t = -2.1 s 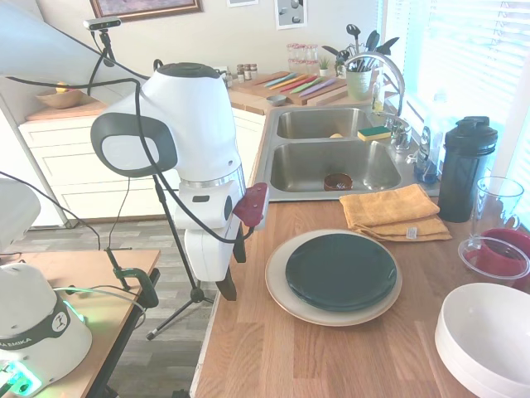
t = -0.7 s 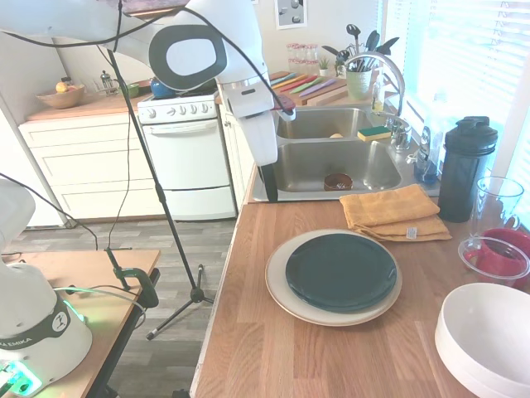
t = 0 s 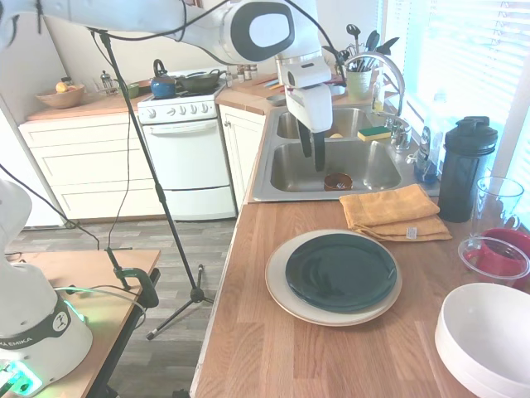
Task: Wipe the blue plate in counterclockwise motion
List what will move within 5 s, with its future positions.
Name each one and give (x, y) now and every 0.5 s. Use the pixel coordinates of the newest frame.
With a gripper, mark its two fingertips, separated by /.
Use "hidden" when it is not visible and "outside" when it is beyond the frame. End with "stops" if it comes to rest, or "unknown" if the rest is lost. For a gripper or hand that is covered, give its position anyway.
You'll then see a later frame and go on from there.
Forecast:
orange cloth: (394, 215) (394, 215) (394, 215) (394, 215) (394, 215) (396, 215) (401, 215) (402, 216) (403, 216) (392, 214) (378, 212)
gripper: (321, 165)/(311, 152) (351, 190)/(338, 180) (357, 197)/(340, 195) (339, 199)/(322, 200) (340, 205)/(323, 207) (369, 206)/(351, 210) (383, 209)/(365, 212) (382, 210)/(364, 212) (374, 214)/(364, 214) (364, 215)/(362, 215) (344, 203)/(344, 203)

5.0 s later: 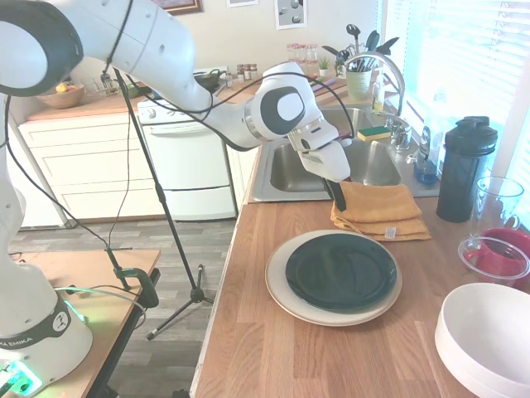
orange cloth: (378, 212) (351, 199) (351, 202) (353, 230) (321, 242) (316, 255) (329, 266) (332, 260) (325, 263) (328, 275) (347, 274)
gripper: (344, 203)/(344, 203) (334, 177)/(334, 177) (342, 169)/(342, 169) (340, 202)/(340, 202) (292, 204)/(292, 204) (299, 230)/(299, 230) (327, 252)/(327, 252) (332, 236)/(332, 236) (312, 246)/(312, 246) (308, 274)/(308, 274) (341, 261)/(341, 261)

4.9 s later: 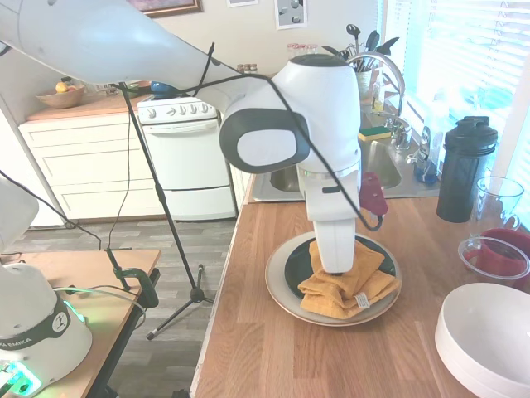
orange cloth: (348, 281) (344, 254) (336, 256) (335, 269) (346, 269) (324, 229) (303, 177) (286, 157) (284, 174) (293, 206) (291, 210)
gripper: (337, 270)/(337, 270) (333, 228)/(333, 228) (311, 246)/(311, 246) (314, 273)/(314, 273) (331, 257)/(331, 257) (313, 194)/(313, 194) (297, 143)/(297, 143) (280, 122)/(280, 122) (282, 142)/(282, 142) (295, 185)/(295, 185) (287, 209)/(287, 209)

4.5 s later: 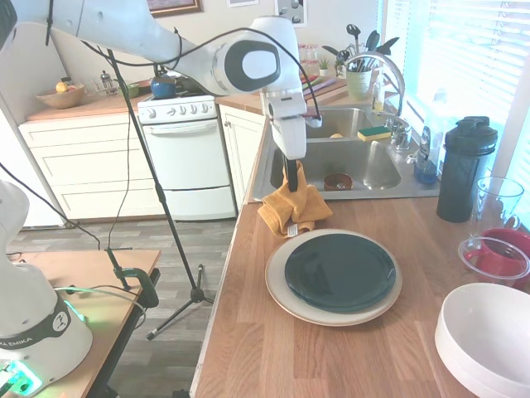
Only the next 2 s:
orange cloth: (293, 206) (291, 210) (290, 215) stops
gripper: (295, 185)/(295, 185) (287, 209)/(287, 209) (282, 213)/(282, 213) (280, 215)/(279, 210) (271, 213)/(269, 202)

